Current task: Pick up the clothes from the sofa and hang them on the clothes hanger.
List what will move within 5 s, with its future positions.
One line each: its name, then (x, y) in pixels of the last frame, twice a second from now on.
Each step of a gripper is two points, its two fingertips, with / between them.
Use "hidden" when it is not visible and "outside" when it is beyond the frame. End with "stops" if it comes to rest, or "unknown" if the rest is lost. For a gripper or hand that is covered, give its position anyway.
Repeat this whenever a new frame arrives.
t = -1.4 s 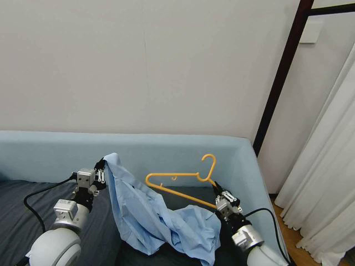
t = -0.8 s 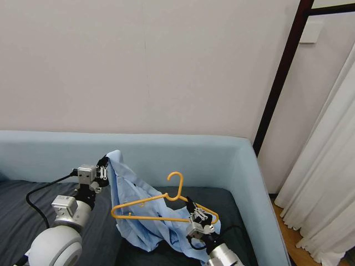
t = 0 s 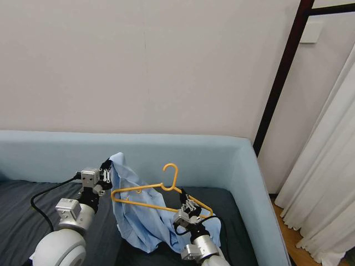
light blue shirt: (153, 216) (156, 212) (159, 207) (162, 203) (158, 203) (154, 204) (158, 213) (140, 201) (142, 206) (149, 190) (153, 183)
orange clothes hanger: (165, 194) (170, 182) (176, 170) (182, 158) (176, 158) (169, 158) (160, 175) (158, 158) (155, 163) (162, 139) (167, 122)
robot's left gripper: (110, 160)/(110, 160) (114, 164)/(114, 164) (128, 172)/(128, 172) (126, 158)/(126, 158) (132, 168)/(132, 168) (131, 168)/(131, 168) (135, 165)/(135, 165) (140, 178)/(140, 178) (143, 168)/(143, 168) (136, 164)/(141, 166) (122, 146)/(144, 154)
robot's right gripper: (184, 191)/(183, 191) (188, 188)/(187, 189) (185, 182)/(184, 183) (199, 157)/(198, 158) (184, 161)/(183, 162) (185, 156)/(185, 156) (176, 171)/(175, 172) (175, 153)/(175, 154) (171, 160)/(170, 161) (177, 139)/(176, 139) (185, 110)/(184, 111)

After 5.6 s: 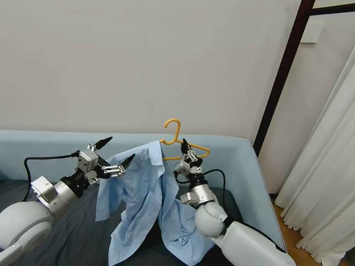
light blue shirt: (153, 207) (143, 212) (144, 214) (142, 215) (138, 215) (135, 215) (135, 215) (134, 215) (134, 215) (134, 208) (140, 206)
orange clothes hanger: (168, 146) (158, 150) (156, 154) (150, 155) (143, 155) (138, 155) (136, 154) (134, 154) (133, 153) (132, 148) (136, 148)
robot's left gripper: (112, 140)/(133, 155) (117, 153)/(130, 170) (125, 167)/(130, 175) (126, 172)/(127, 174) (120, 172)/(121, 174) (113, 172)/(114, 173) (108, 173)/(109, 174) (109, 171)/(110, 172) (110, 169)/(111, 170) (109, 168)/(110, 169) (110, 141)/(111, 142)
robot's right gripper: (183, 141)/(182, 142) (173, 142)/(172, 142) (171, 142)/(170, 143) (169, 145)/(169, 146) (166, 148)/(156, 154) (189, 184)/(171, 191) (176, 206)/(159, 217) (169, 216)/(158, 225) (165, 220)/(162, 222) (168, 194)/(168, 194) (187, 148)/(187, 148)

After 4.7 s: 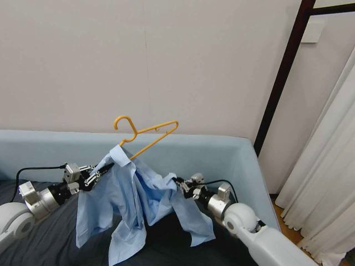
light blue shirt: (134, 204) (144, 207) (152, 213) (156, 228) (157, 227) (158, 226) (158, 226) (158, 227) (158, 226) (157, 225) (159, 219)
orange clothes hanger: (131, 145) (139, 150) (147, 162) (151, 192) (150, 186) (149, 184) (149, 184) (149, 183) (149, 181) (149, 179) (151, 174)
robot's left gripper: (110, 161)/(111, 162) (111, 136)/(113, 138) (128, 186)/(129, 187) (131, 210)/(132, 212) (131, 203)/(132, 204) (131, 202)/(132, 203) (131, 202)/(132, 203) (130, 201)/(131, 203) (130, 199)/(131, 200) stops
robot's right gripper: (174, 175)/(174, 175) (198, 139)/(198, 139) (206, 195)/(206, 195) (205, 227)/(205, 227) (216, 196)/(206, 202) (227, 200)/(212, 213) (232, 208)/(222, 225) (226, 211)/(216, 228) (206, 209)/(193, 222) (196, 222)/(187, 231) (191, 222)/(189, 224)

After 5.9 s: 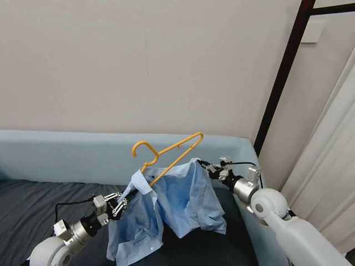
light blue shirt: (163, 209) (158, 205) (154, 200) (156, 202) (158, 204) (160, 204) (159, 200) (159, 195) (156, 195) (154, 199) (156, 206)
orange clothes hanger: (155, 165) (153, 169) (150, 172) (152, 175) (154, 178) (157, 177) (159, 169) (161, 161) (159, 158) (156, 163) (159, 172)
robot's left gripper: (136, 187)/(137, 188) (134, 194)/(135, 196) (129, 194)/(130, 195) (130, 189)/(131, 190) (132, 200)/(133, 202) (136, 188)/(137, 189) (133, 172)/(134, 173) (136, 181)/(137, 182) (129, 170)/(129, 172) (122, 166)/(122, 168) (127, 180)/(128, 182)
robot's right gripper: (200, 161)/(199, 161) (208, 138)/(208, 138) (205, 134)/(204, 134) (209, 138)/(209, 138) (200, 131)/(200, 131) (182, 160)/(182, 160) (165, 192)/(165, 192) (171, 175)/(169, 182) (197, 141)/(189, 159) (202, 140)/(194, 162) (198, 160)/(195, 181)

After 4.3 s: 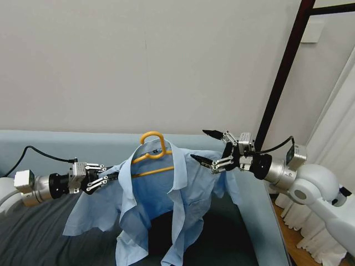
light blue shirt: (153, 196) (155, 203) (157, 208) (158, 210) (162, 203) (168, 188) (180, 171) (200, 157) (212, 147) (195, 152) (187, 156)
orange clothes hanger: (155, 160) (158, 169) (162, 176) (165, 180) (168, 169) (175, 147) (184, 123) (196, 104) (203, 91) (189, 97) (181, 94)
robot's left gripper: (125, 170)/(125, 172) (125, 175)/(125, 177) (130, 182)/(130, 185) (132, 185)/(133, 187) (131, 167)/(134, 175) (106, 117)/(121, 135) (114, 112)/(133, 129) (129, 130)/(148, 148) (153, 136)/(173, 146) (157, 131)/(176, 133) (163, 121)/(175, 122)
robot's right gripper: (204, 132)/(193, 153) (201, 149)/(196, 171) (195, 175)/(195, 188) (198, 187)/(198, 190) (199, 175)/(199, 177) (203, 157)/(203, 159) (216, 135)/(216, 137) (241, 93)/(239, 94) (222, 110)/(220, 110) (210, 109)/(209, 110) (205, 108)/(204, 108)

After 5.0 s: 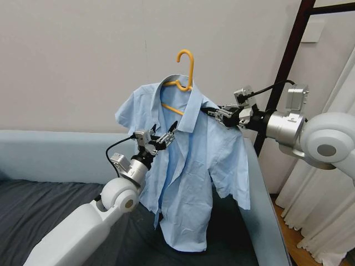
light blue shirt: (187, 156) (189, 155) (191, 154) (205, 141) (236, 131) (271, 126) (306, 122) (307, 114) (298, 105) (290, 103) (289, 108)
orange clothes hanger: (181, 94) (183, 96) (185, 96) (206, 80) (248, 65) (293, 57) (338, 50) (338, 44) (326, 38) (313, 31) (313, 38)
robot's left gripper: (163, 121)/(175, 122) (168, 113)/(169, 113) (174, 114)/(174, 114) (153, 121)/(159, 121) (130, 150)/(149, 149) (128, 149)/(150, 148) (125, 150)/(146, 149) (125, 150)/(146, 148) (119, 150)/(141, 148) stops
robot's right gripper: (205, 108)/(204, 108) (206, 109)/(205, 110) (209, 110)/(207, 111) (225, 96)/(224, 96) (291, 70)/(289, 71) outside/(354, 51) outside (335, 63)/(332, 64) (329, 44)/(326, 44) (317, 40)/(314, 40) (313, 50)/(310, 50)

